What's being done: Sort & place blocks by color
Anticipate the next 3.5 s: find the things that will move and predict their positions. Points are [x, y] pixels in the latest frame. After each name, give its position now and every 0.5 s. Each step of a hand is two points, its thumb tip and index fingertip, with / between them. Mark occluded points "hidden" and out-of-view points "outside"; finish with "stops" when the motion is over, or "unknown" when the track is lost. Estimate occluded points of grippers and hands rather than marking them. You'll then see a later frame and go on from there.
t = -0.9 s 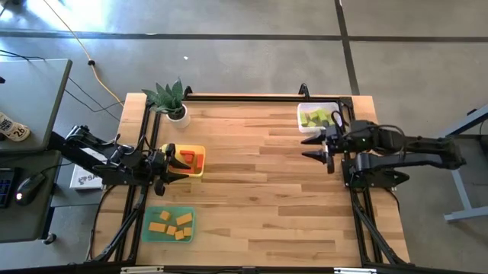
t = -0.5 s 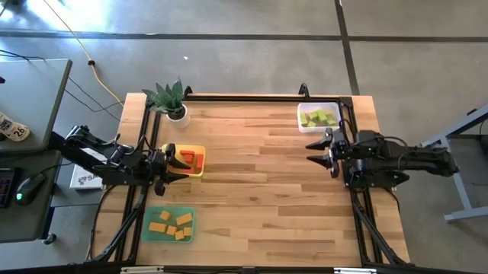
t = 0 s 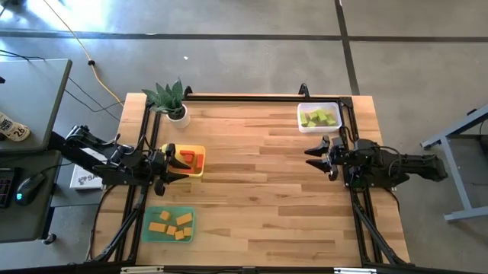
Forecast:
human hand: outside outside outside outside outside [17, 187]/[27, 187] [28, 178]/[38, 179] [30, 178]/[40, 179]

